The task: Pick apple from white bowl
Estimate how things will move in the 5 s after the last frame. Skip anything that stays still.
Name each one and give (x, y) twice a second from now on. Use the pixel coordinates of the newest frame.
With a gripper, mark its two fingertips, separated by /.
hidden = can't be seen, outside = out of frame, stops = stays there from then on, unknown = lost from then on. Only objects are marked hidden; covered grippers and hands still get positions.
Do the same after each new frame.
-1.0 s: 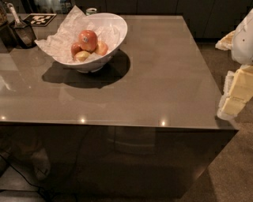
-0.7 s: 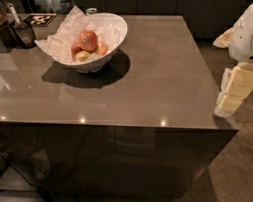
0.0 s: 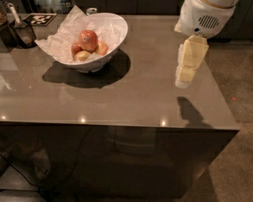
robot gripper: (181, 86)/(178, 30) (171, 78)/(168, 23) (149, 60)/(149, 10) (136, 47)/(137, 4) (127, 41)/(129, 2) (110, 38)/(110, 5) (93, 32)/(89, 12) (90, 38)/(88, 18) (89, 43)/(88, 22) (90, 46)/(89, 25) (92, 49)/(90, 28)

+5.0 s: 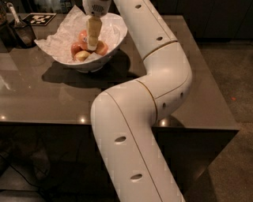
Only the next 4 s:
red apple with sticker: (88, 40) (88, 40) (88, 40) (88, 40) (88, 40) (88, 40) (87, 40) (85, 33) (83, 19)
robot gripper: (92, 49)/(90, 28) (93, 52)/(91, 31) (94, 56)/(91, 35) (95, 58)/(92, 37) (93, 56)/(92, 40) (92, 54)/(91, 43) (91, 52)/(90, 43) (89, 46)/(88, 36) (87, 33)/(87, 23)

